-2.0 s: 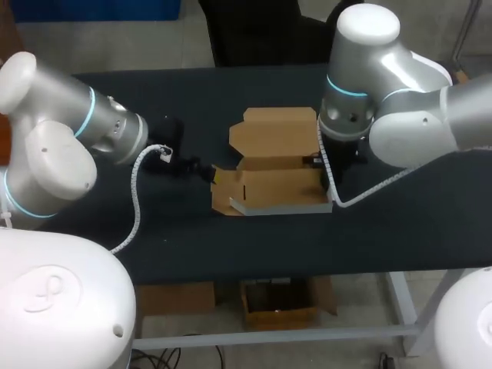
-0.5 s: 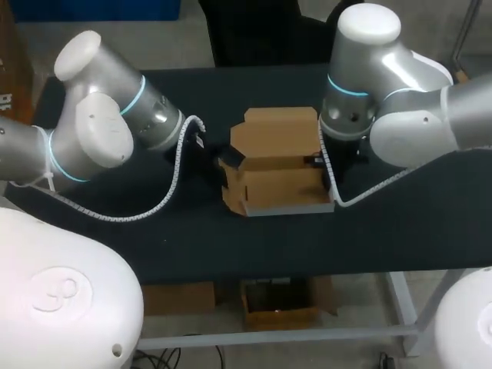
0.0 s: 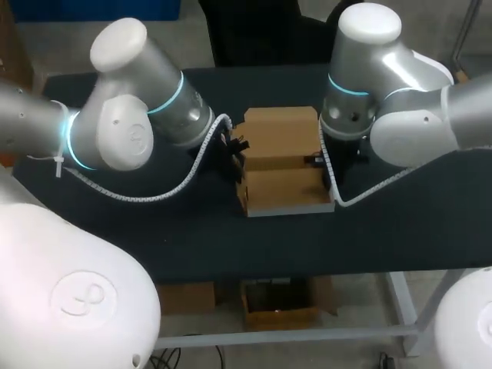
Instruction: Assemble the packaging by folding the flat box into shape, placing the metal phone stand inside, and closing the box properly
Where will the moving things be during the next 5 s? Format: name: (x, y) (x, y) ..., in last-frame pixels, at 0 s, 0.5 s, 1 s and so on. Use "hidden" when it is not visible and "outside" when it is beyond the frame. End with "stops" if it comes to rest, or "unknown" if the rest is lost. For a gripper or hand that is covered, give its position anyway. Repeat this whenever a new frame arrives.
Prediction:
robot's left gripper: (236, 177) (238, 177) (207, 172) (191, 177) (201, 184) (217, 183) (230, 177) (239, 177) (245, 179) (247, 181) (250, 181)

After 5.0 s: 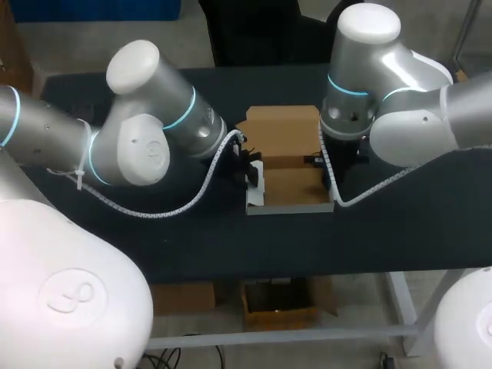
cardboard mailer box: (286, 161) (287, 160) (288, 159) (285, 158) (278, 159) (271, 160) (268, 161) stops
robot's left gripper: (250, 181) (249, 183) (248, 182) (247, 183) (240, 182) (232, 183) (227, 184) (220, 185) stops
robot's right gripper: (333, 185) (333, 185) (334, 185) (331, 183) (327, 178) (339, 174) (352, 172) (367, 174) (376, 176) stops

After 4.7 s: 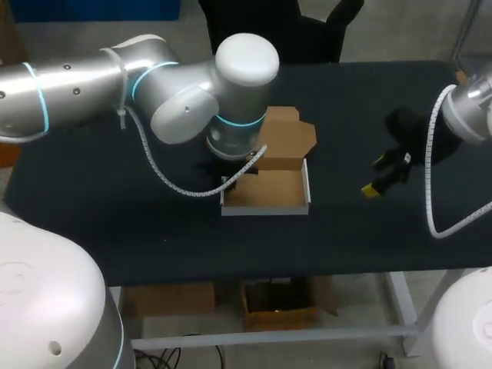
robot's left gripper: (222, 185) (222, 183) (202, 177) (170, 173) (144, 171) (133, 162) (133, 152) (130, 148) (117, 151) (101, 158) (91, 156)
robot's right gripper: (375, 176) (376, 176) (383, 175) (399, 177) (426, 178) (450, 166) (457, 156) stops

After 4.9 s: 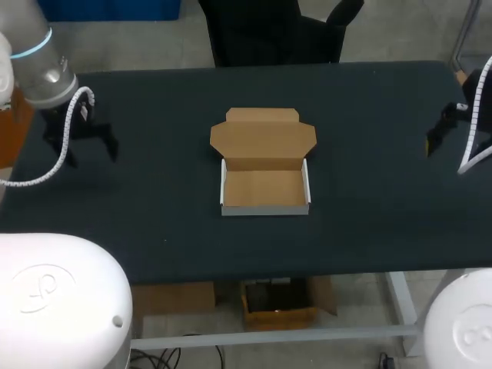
robot's left gripper: (93, 157) (86, 156) (88, 155) (86, 153) (84, 146) (82, 135) (83, 128) (84, 124) (81, 122) (80, 119) (82, 117)

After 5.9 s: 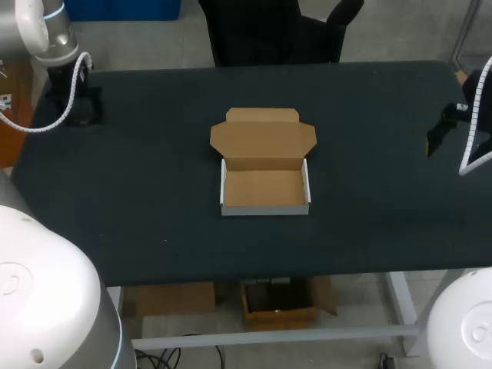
dark metal phone stand: (83, 115) (83, 115) (83, 115) (83, 115) (84, 115) (85, 115) (85, 115) (85, 115) (85, 115) (90, 117) (94, 123)
robot's left gripper: (84, 117) (83, 116) (83, 116) (85, 117) (85, 115) (86, 112) (86, 112) (86, 112) (83, 109) (92, 108) (94, 114)

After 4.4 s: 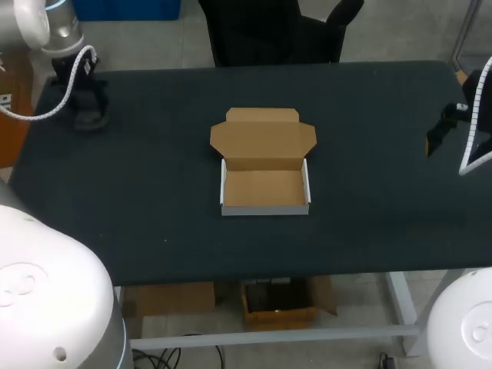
dark metal phone stand: (89, 115) (93, 122) (103, 129) (120, 137) (135, 144) (146, 148) (166, 151) (194, 154) (216, 159) (233, 166) (245, 171)
robot's left gripper: (90, 108) (93, 112) (104, 122) (122, 127) (140, 138) (143, 138) (172, 140) (201, 145) (219, 152) (236, 157) (256, 167)
robot's right gripper: (455, 154) (455, 154) (447, 147) (440, 161) (437, 168) (437, 167) (423, 171) (409, 179) (400, 183) (395, 180) (395, 180)

